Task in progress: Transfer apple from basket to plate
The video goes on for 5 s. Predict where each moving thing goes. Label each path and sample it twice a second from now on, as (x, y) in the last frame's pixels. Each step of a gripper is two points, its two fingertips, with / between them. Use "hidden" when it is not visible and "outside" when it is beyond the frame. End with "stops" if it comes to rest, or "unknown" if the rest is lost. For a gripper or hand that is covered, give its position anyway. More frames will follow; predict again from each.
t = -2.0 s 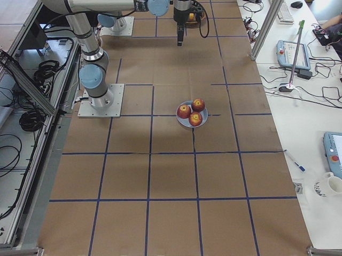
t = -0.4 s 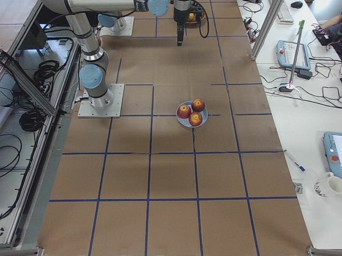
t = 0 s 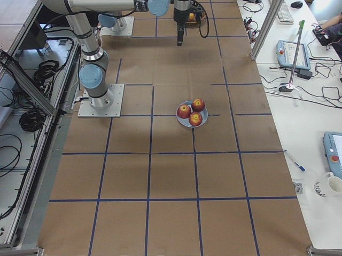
red-yellow apple: (191, 17) (191, 17) (191, 17) (191, 17) (191, 17) hidden hidden hidden (189, 39) (189, 46) (190, 52)
robot's left gripper: outside/(173, 4) outside/(174, 3) (187, 2)/(184, 8) (191, 10)/(188, 16) (191, 14)/(188, 20) (190, 16)/(187, 22) (191, 15)/(190, 18) (192, 20)/(191, 24) (189, 40)/(190, 45) (189, 53)/(189, 58) (188, 55)/(189, 61)

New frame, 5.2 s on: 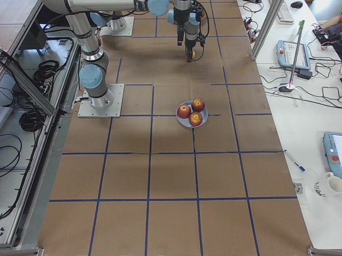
red-yellow apple: (190, 55) (190, 55) (190, 55) (190, 55) (190, 55) (190, 55) (190, 55) (190, 55) (191, 53) (193, 53) (193, 67)
robot's left gripper: (188, 53)/(189, 61) (190, 43)/(191, 52) (187, 13)/(186, 21) outside outside outside outside outside outside outside outside
robot's right gripper: (180, 35)/(180, 45) (180, 35)/(180, 45) (180, 35)/(180, 45) (185, 35)/(185, 46) (189, 34)/(188, 43) (189, 37)/(189, 46) (190, 45)/(190, 54) (190, 52)/(190, 60) (190, 54)/(190, 59) (194, 44)/(194, 49) (198, 49)/(198, 54)

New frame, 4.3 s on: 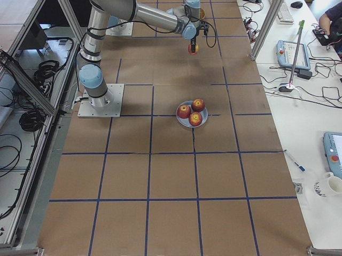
red-yellow apple: (193, 49) (193, 62) (193, 75) (193, 90) (194, 99) (195, 103) (195, 104) stops
robot's right gripper: (193, 48)/(193, 53) (197, 44)/(197, 50) (196, 64)/(198, 70) (192, 89)/(195, 97) (193, 99)/(196, 107) (195, 102)/(198, 109) (196, 103)/(199, 110) (196, 102)/(199, 111) (198, 92)/(203, 105) (198, 67)/(202, 80) (185, 42)/(187, 53)

